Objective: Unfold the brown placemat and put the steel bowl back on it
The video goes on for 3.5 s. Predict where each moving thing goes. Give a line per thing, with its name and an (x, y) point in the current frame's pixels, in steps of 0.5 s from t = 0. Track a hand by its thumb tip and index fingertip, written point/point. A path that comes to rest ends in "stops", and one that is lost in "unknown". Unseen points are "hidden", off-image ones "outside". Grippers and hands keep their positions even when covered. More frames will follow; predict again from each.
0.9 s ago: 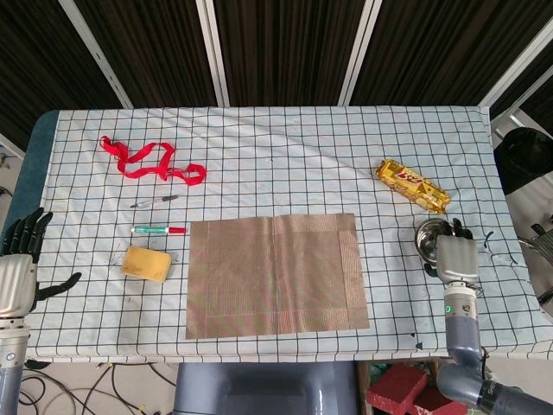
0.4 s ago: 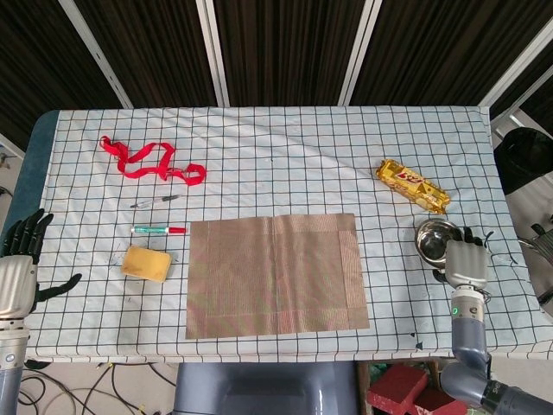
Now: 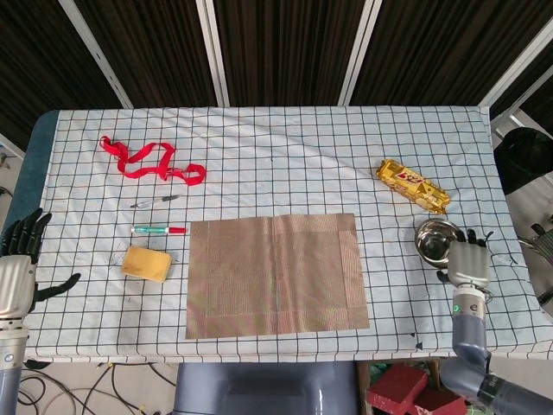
steel bowl: (439, 242) (438, 236) (428, 234) (380, 236) (316, 267) (303, 271) stops
left robot hand: (79, 274)/(51, 214) (79, 273)/(49, 213) (79, 273)/(49, 213) (79, 274)/(50, 213) (81, 275)/(52, 214) (82, 276)/(54, 214) (83, 278)/(57, 217) (80, 287)/(63, 226)
right robot hand: (438, 272)/(459, 232) (432, 259)/(442, 231) (420, 259)/(429, 229) (377, 264)/(382, 232) (321, 296)/(308, 264) (310, 298)/(300, 266) (343, 300)/(326, 250) (426, 296)/(423, 239)

